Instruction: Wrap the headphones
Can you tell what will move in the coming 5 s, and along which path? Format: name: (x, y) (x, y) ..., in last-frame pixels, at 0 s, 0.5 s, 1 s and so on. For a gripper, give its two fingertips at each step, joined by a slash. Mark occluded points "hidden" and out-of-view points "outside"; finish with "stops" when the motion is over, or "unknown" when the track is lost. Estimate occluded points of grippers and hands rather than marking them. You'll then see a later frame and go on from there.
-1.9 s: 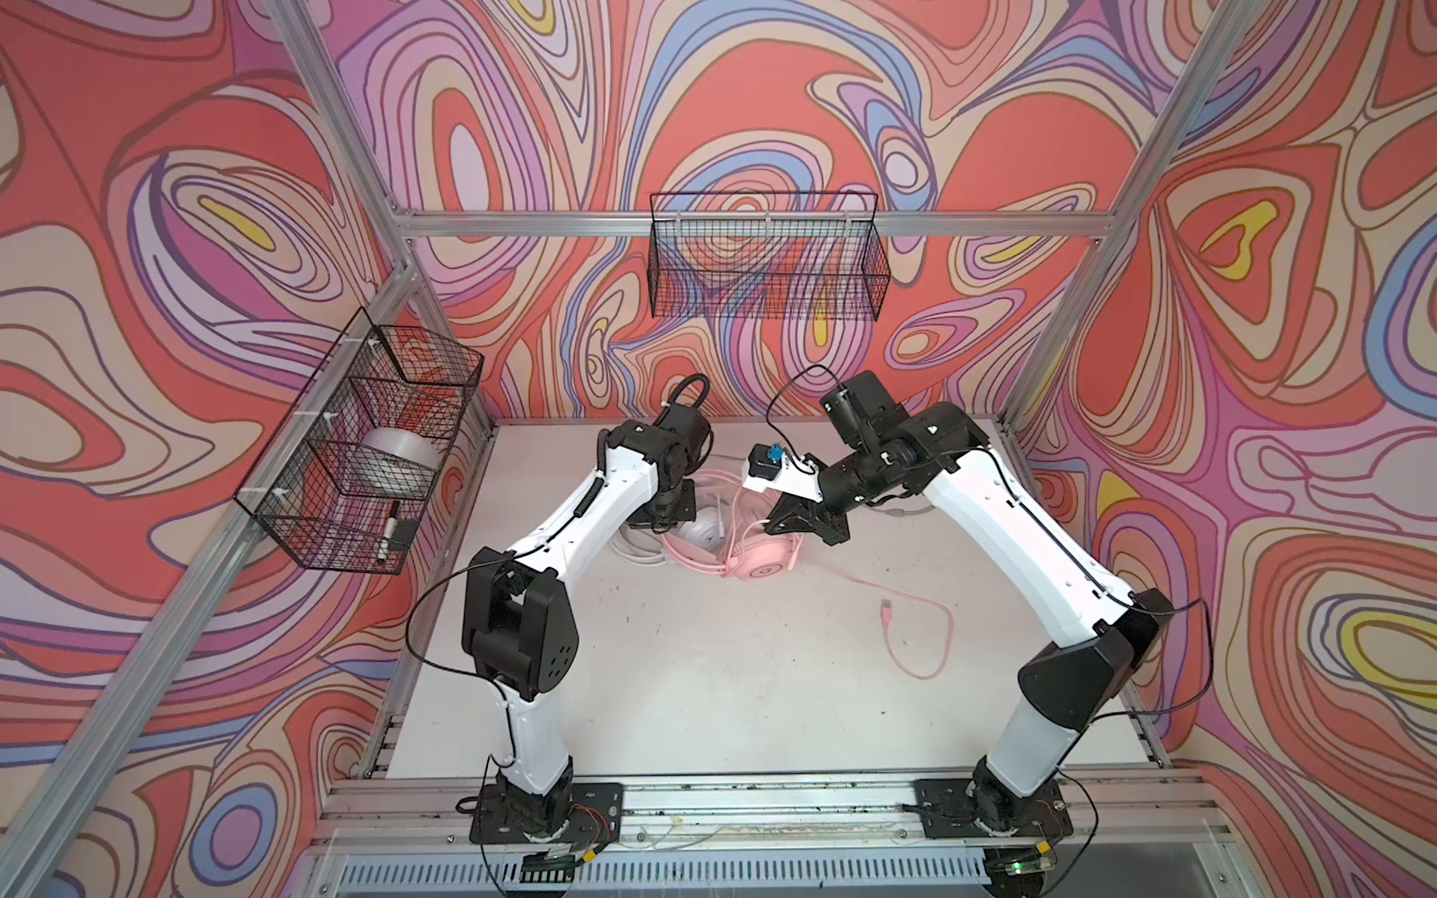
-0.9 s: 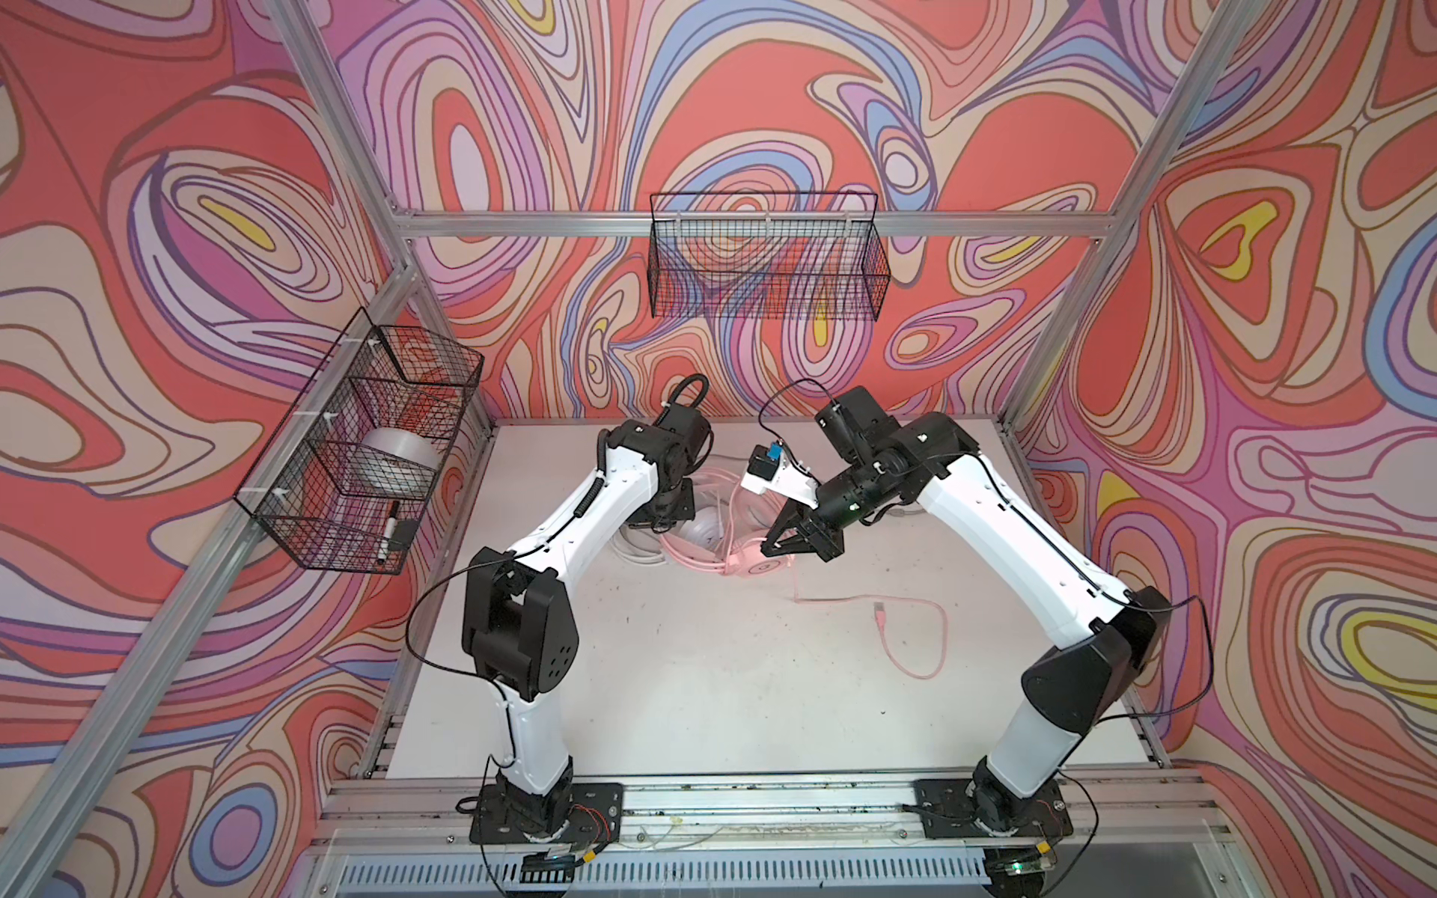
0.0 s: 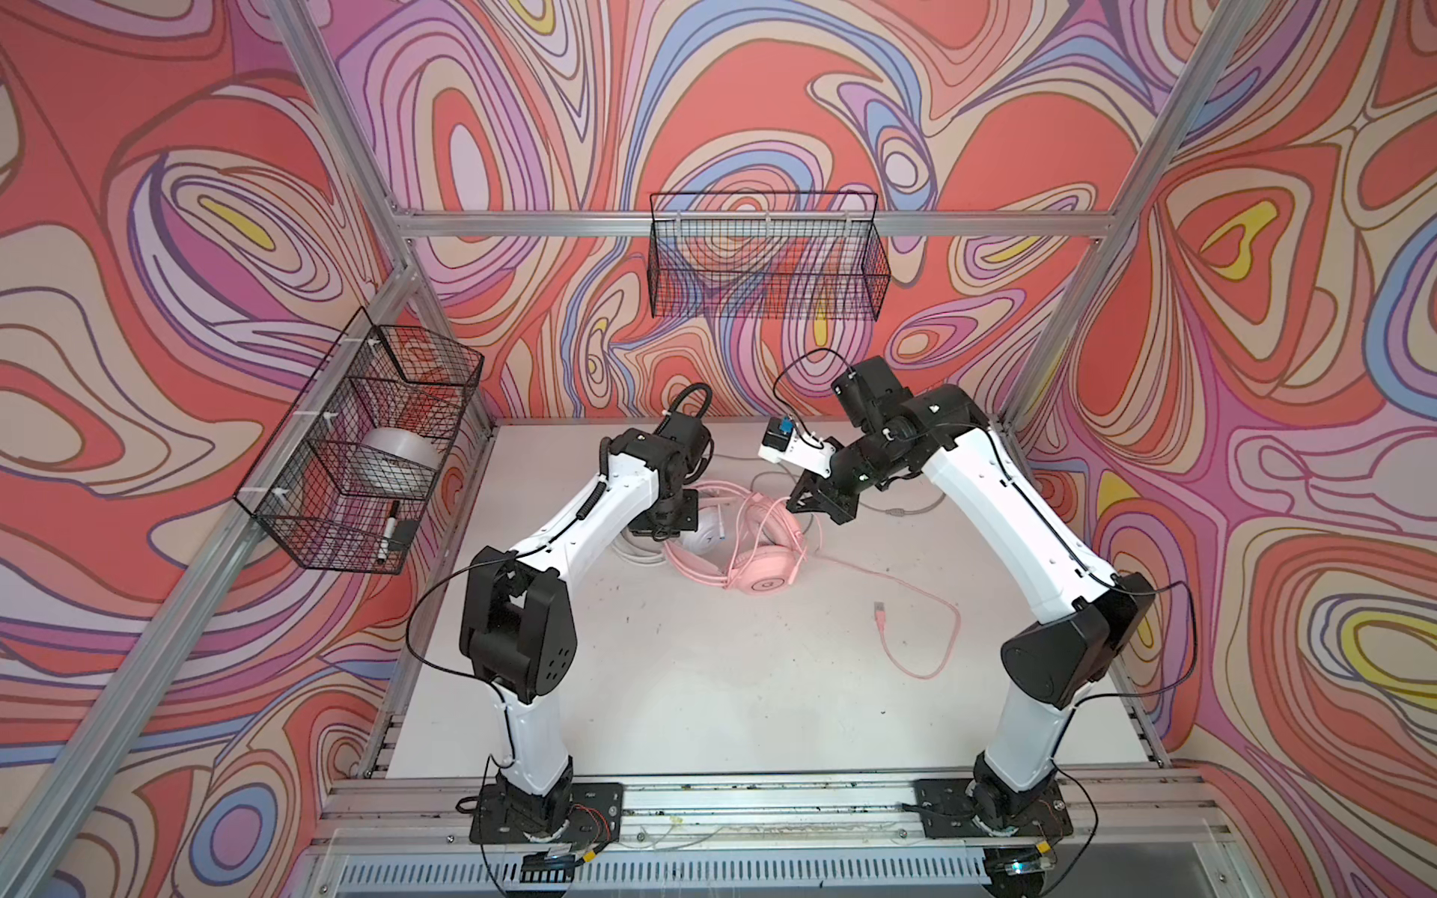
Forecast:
pink headphones with cable: (741, 539) (748, 542) (754, 546) (756, 557) (760, 563) (759, 555) (758, 542) (756, 530) stops
robot's right gripper: (791, 509)/(791, 507) (783, 487)/(784, 485) (787, 489)/(788, 487) (788, 492)/(795, 487) (806, 513)/(820, 508) (811, 540)/(825, 536) (820, 565)/(835, 562) (831, 576)/(846, 573) (846, 582)/(861, 576) (858, 560)/(874, 550) (857, 564)/(869, 556)

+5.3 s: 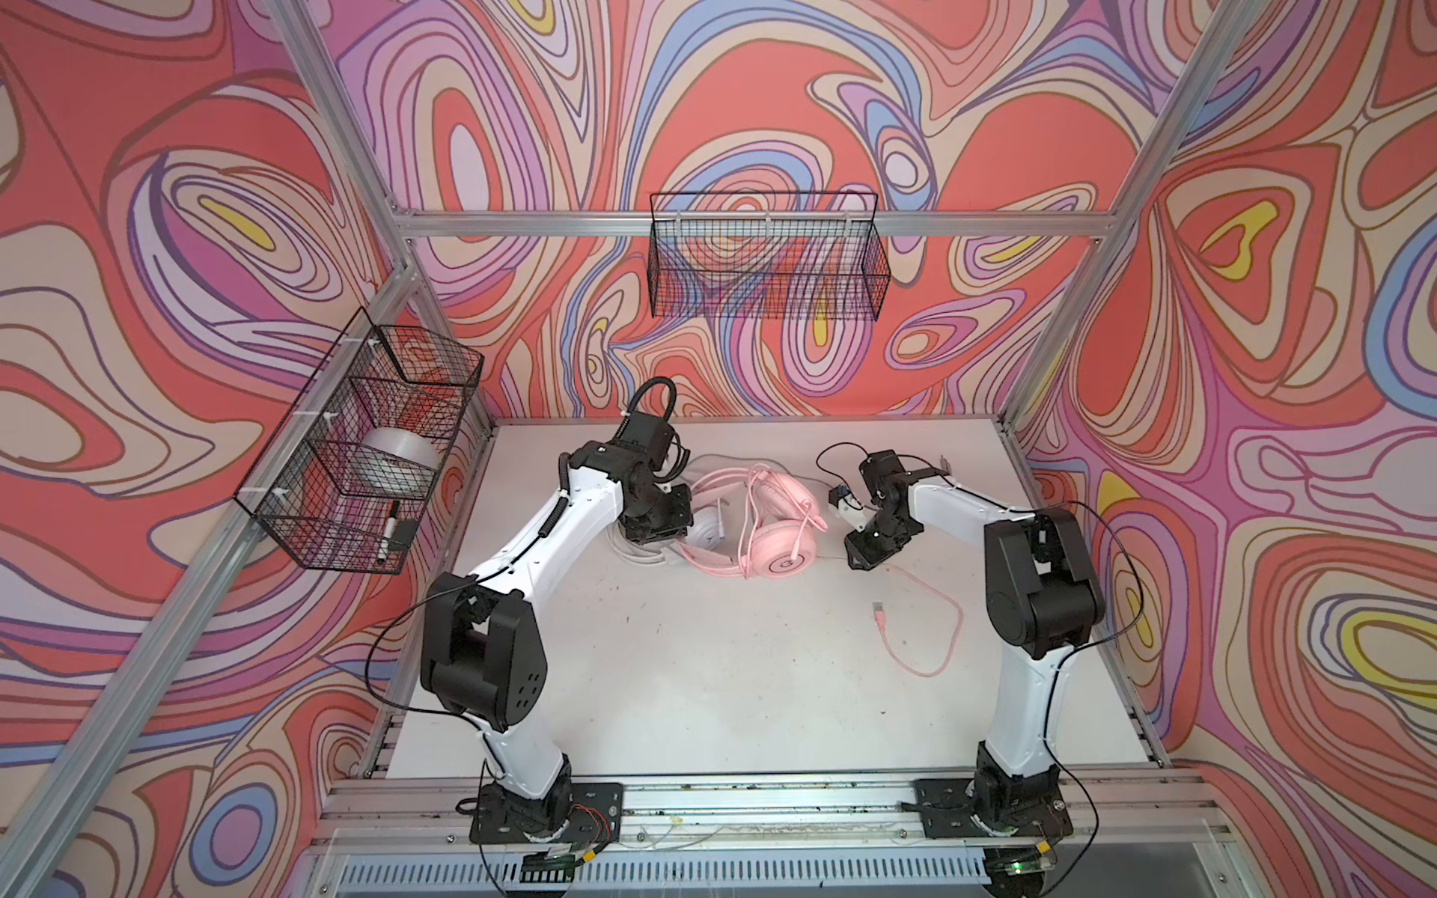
pink headphones with cable: (752, 523) (752, 523) (752, 519) (743, 503) (741, 495) (730, 498) (727, 510) (725, 519) (724, 528) (721, 537) (725, 546)
robot's left gripper: (682, 533)/(685, 532) (682, 533)/(685, 533) (683, 533)/(686, 532) (670, 531)/(673, 529) (673, 524)/(676, 522) (663, 528)/(666, 527) (648, 529)/(652, 527) stops
robot's right gripper: (851, 567)/(866, 557) (857, 567)/(870, 559) (858, 574)/(859, 573) (854, 573)/(854, 572) (826, 586)/(826, 585) (791, 581)/(792, 579) (777, 569)/(777, 568) (767, 575)/(767, 573) (767, 569)/(767, 567) (773, 564)/(773, 562) (772, 548)/(772, 546)

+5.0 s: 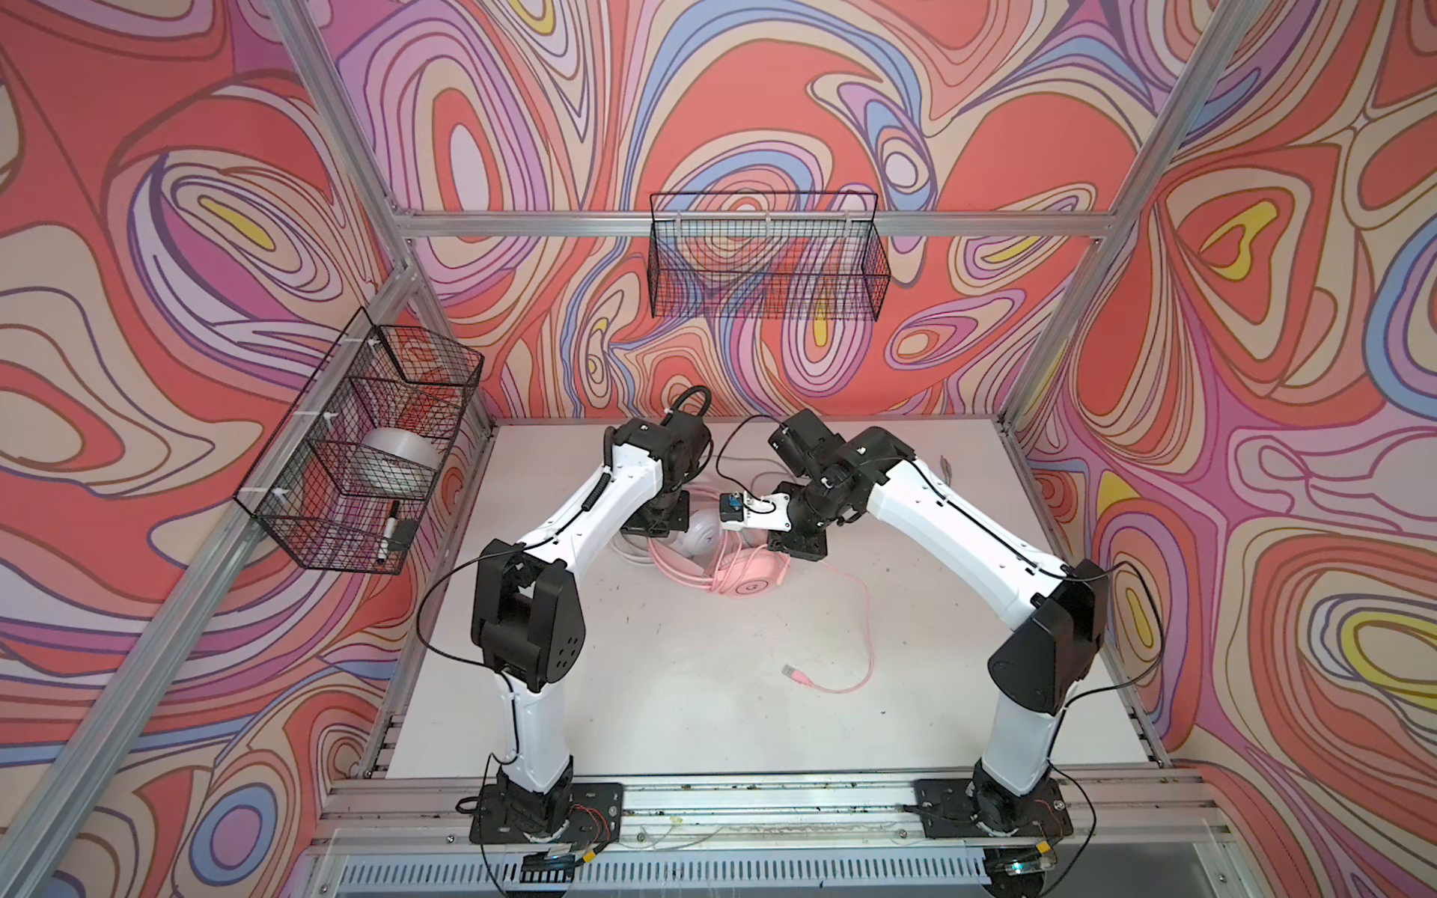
pink headphones with cable: (725, 546) (736, 557) (741, 570) (746, 579) (755, 577) (761, 572) (765, 570) (766, 571) (768, 557) stops
robot's left gripper: (648, 534)/(652, 534) (663, 540)/(667, 541) (671, 552)/(674, 552) (678, 562)/(681, 563) (684, 566)/(688, 566) (694, 572)/(697, 572) (697, 570)/(700, 570) (698, 582)/(702, 581) stops
robot's right gripper: (772, 548)/(772, 546) (767, 534)/(767, 528) (772, 518)/(774, 508) (792, 493)/(802, 480) (826, 495)/(852, 486) (826, 577)/(848, 581) (823, 603)/(828, 605) (819, 605)/(821, 605) (816, 594)/(818, 594) (809, 585)/(817, 587) (808, 612)/(811, 614)

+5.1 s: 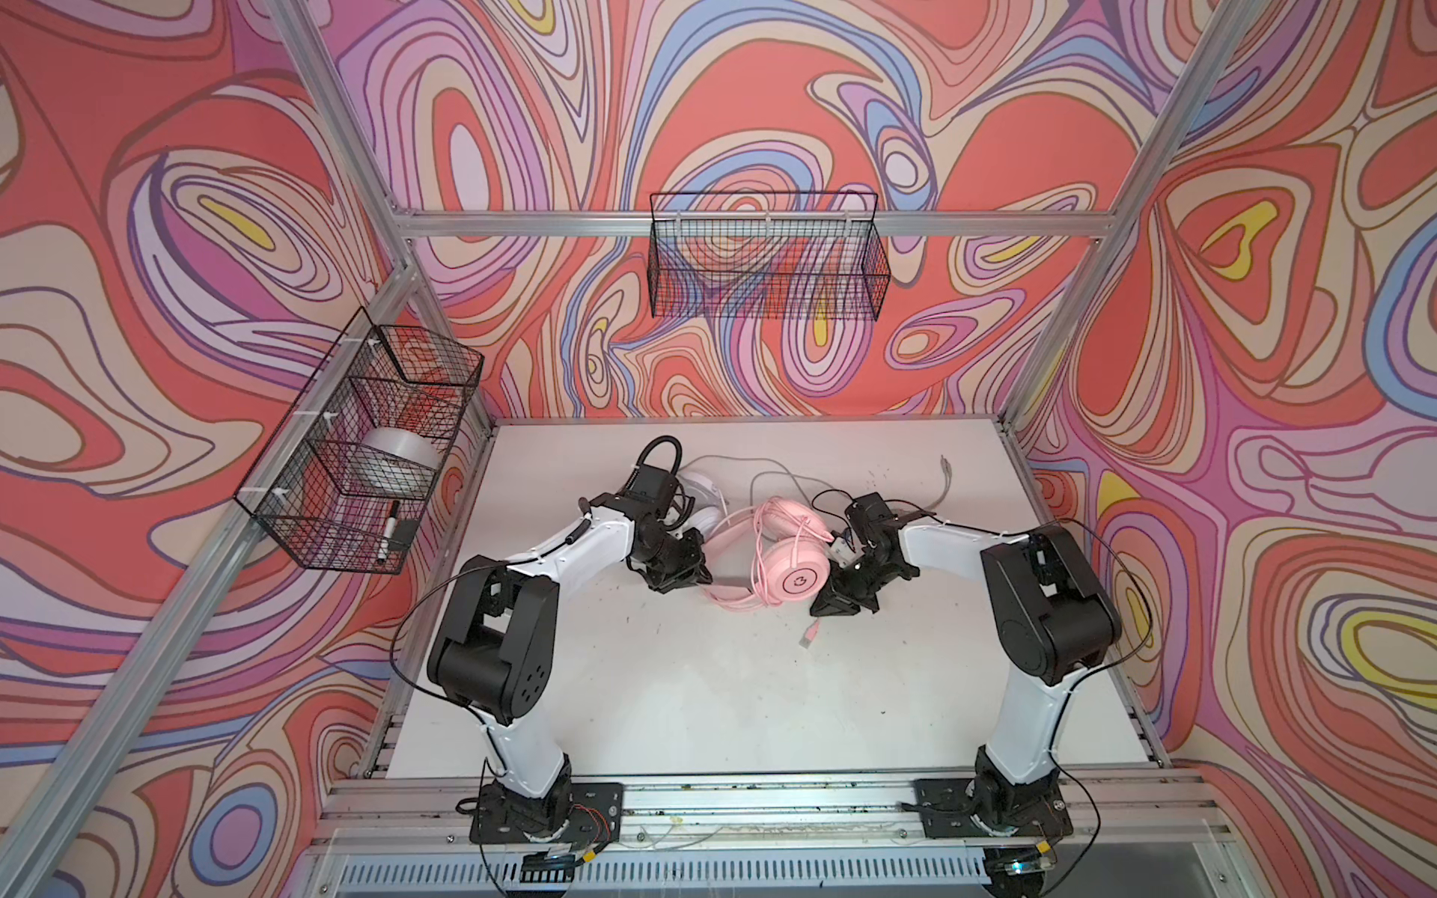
pink headphones with cable: (770, 555) (770, 555) (769, 555) (768, 555) (768, 555) (767, 551) (765, 529) (762, 503) stops
robot's left gripper: (708, 581)/(711, 580) (707, 581)/(710, 579) (708, 584)/(711, 583) (709, 582)/(712, 581) (709, 582)/(711, 581) (708, 582)/(710, 581) (706, 559)/(708, 557) (703, 542)/(706, 540) (697, 537)/(700, 535) stops
robot's right gripper: (812, 613)/(816, 614) (837, 608)/(845, 608) (842, 606)/(862, 608) (846, 620)/(867, 624) (854, 631)/(869, 633) (859, 630)/(867, 631) (851, 625)/(859, 624) (841, 614)/(848, 612) (821, 611)/(827, 606) (803, 592)/(807, 585) (791, 608)/(794, 600)

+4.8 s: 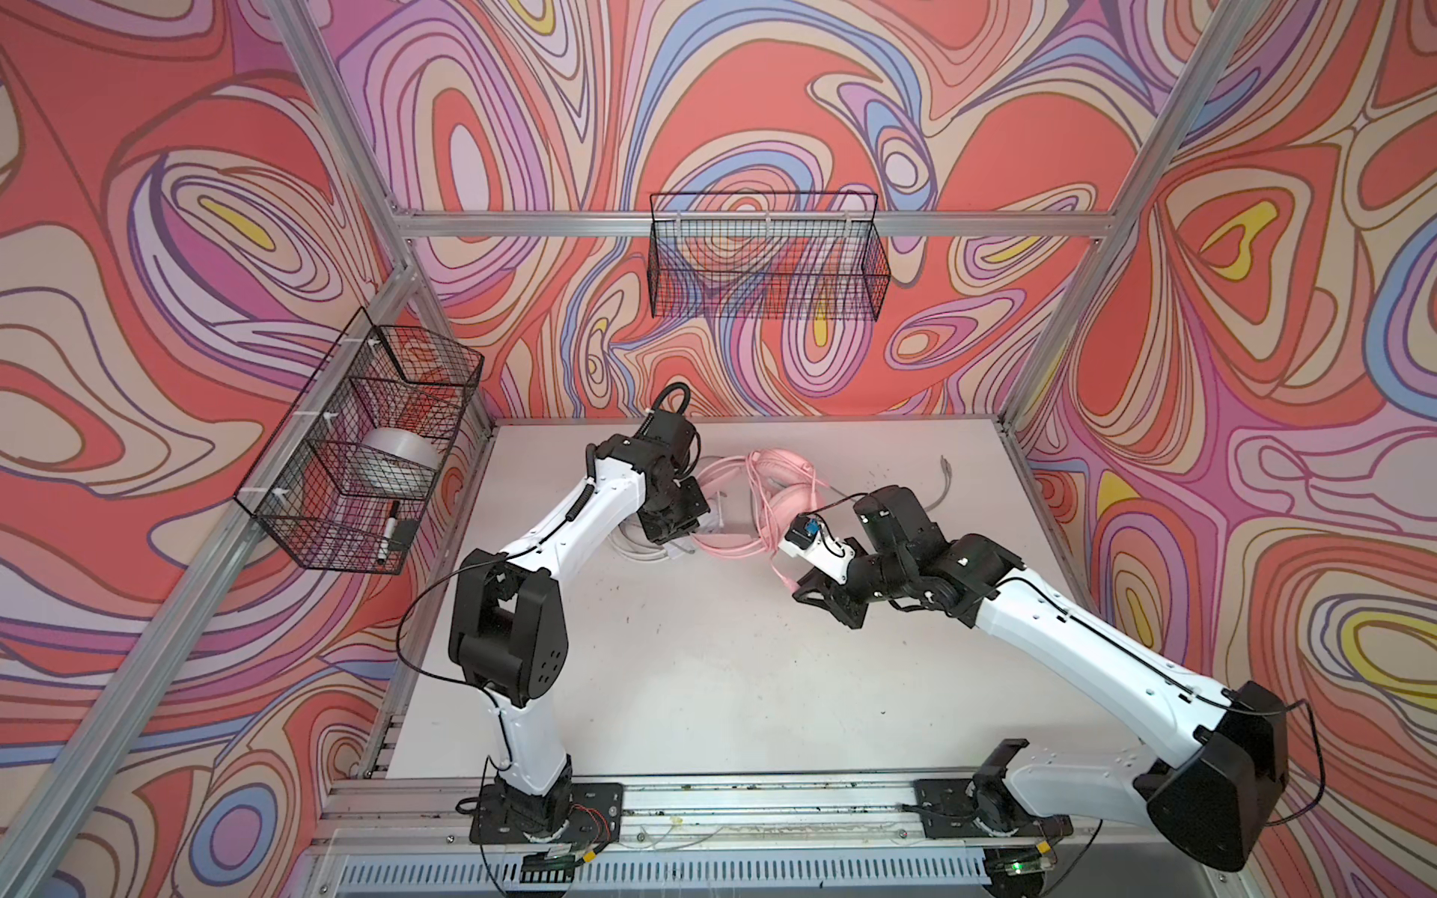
pink headphones with cable: (757, 505) (752, 510) (752, 528) (749, 534) (746, 541) (750, 546) (752, 552) (754, 559) stops
robot's left gripper: (692, 531)/(694, 530) (688, 532)/(691, 531) (688, 543)/(690, 541) (683, 542)/(686, 541) (680, 545)/(684, 544) (680, 549)/(684, 548) (682, 554)/(686, 554) (681, 561)/(685, 560) (686, 570)/(689, 570) stops
robot's right gripper: (795, 596)/(799, 589) (790, 620)/(792, 612) (776, 596)/(779, 588) (760, 579)/(763, 572) (752, 565)/(757, 560) (745, 556)/(749, 550) (745, 557)/(749, 551) (741, 557)/(748, 549) (744, 552)/(755, 542) (750, 542)/(764, 532) (757, 538)/(784, 522)

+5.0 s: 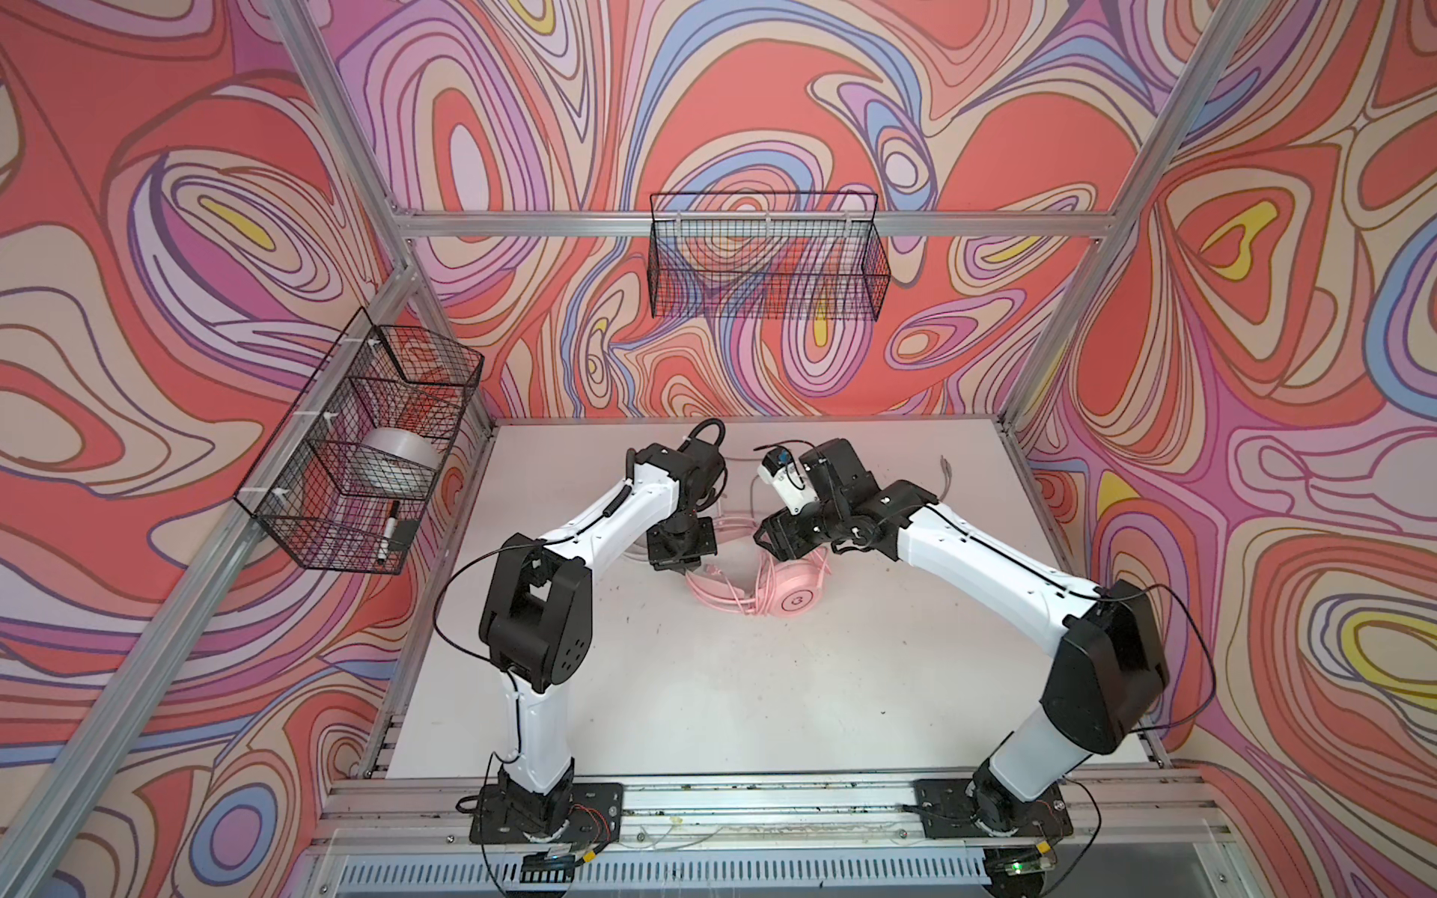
pink headphones with cable: (759, 566) (754, 569) (730, 596) (704, 627) (691, 634) (680, 640) (676, 640) stops
robot's left gripper: (687, 572)/(690, 572) (683, 563)/(686, 563) (655, 590)/(658, 589) (623, 633)/(627, 633) (608, 645)/(611, 645) (599, 646)/(608, 645) (596, 645)/(617, 643) (589, 650)/(631, 644) (584, 653)/(638, 644) (577, 615)/(633, 605) (578, 545)/(632, 527)
robot's right gripper: (757, 538)/(784, 522) (791, 517)/(841, 498) (814, 516)/(867, 512) (808, 523)/(858, 521) (807, 528)/(858, 526) (806, 530)/(856, 527) (806, 530)/(856, 527) (807, 533)/(857, 529) (806, 534)/(856, 529) (801, 540)/(849, 532) (789, 532)/(836, 520)

